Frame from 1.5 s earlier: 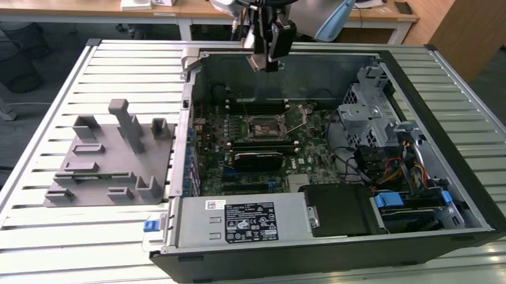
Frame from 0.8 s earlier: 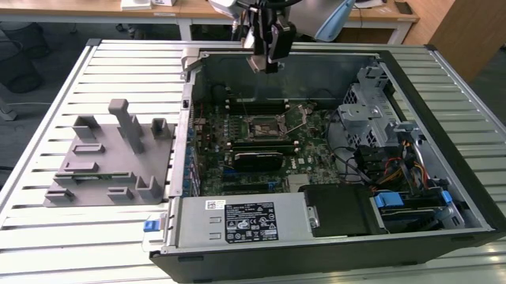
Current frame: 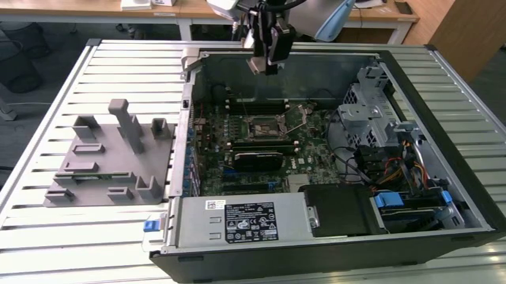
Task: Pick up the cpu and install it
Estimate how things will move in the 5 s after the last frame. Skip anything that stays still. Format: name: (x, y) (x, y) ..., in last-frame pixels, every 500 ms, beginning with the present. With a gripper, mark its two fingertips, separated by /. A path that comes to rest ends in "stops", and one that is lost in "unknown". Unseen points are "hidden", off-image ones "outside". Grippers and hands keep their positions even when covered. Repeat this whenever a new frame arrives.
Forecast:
square silver CPU: (262, 65) (262, 65) (262, 66) (262, 67) (262, 69) (262, 70) (262, 72) (262, 74) stops
gripper: (269, 77)/(260, 62) (269, 77)/(260, 62) (269, 78)/(261, 63) (269, 79)/(261, 63) (268, 80)/(261, 65) (268, 83)/(261, 67) (267, 84)/(261, 69) (266, 86)/(261, 71) stops

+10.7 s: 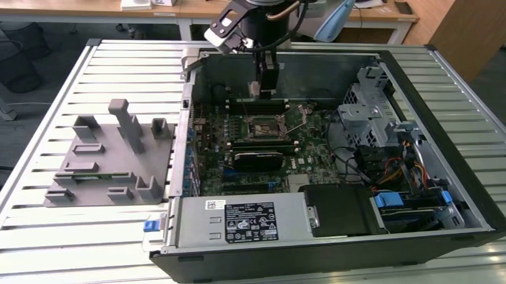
square silver CPU: (262, 88) (262, 90) (263, 92) (265, 94) (265, 96) (265, 97) (266, 99) stops
gripper: (264, 101)/(261, 86) (264, 103)/(261, 88) (265, 104)/(262, 89) (266, 106)/(263, 92) (267, 109)/(263, 94) (266, 110)/(263, 95) stops

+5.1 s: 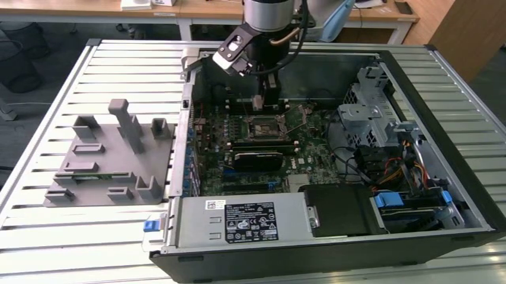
square silver CPU: (266, 102) (266, 102) (265, 103) (265, 105) (266, 107) (266, 110) (266, 113) (266, 115) (266, 117) stops
gripper: (266, 114)/(263, 99) (266, 114)/(263, 100) (266, 115)/(263, 101) (266, 117)/(263, 103) (268, 120)/(265, 105) (268, 122)/(265, 108) (268, 125)/(265, 111) (268, 127)/(265, 113) (268, 129)/(265, 114) stops

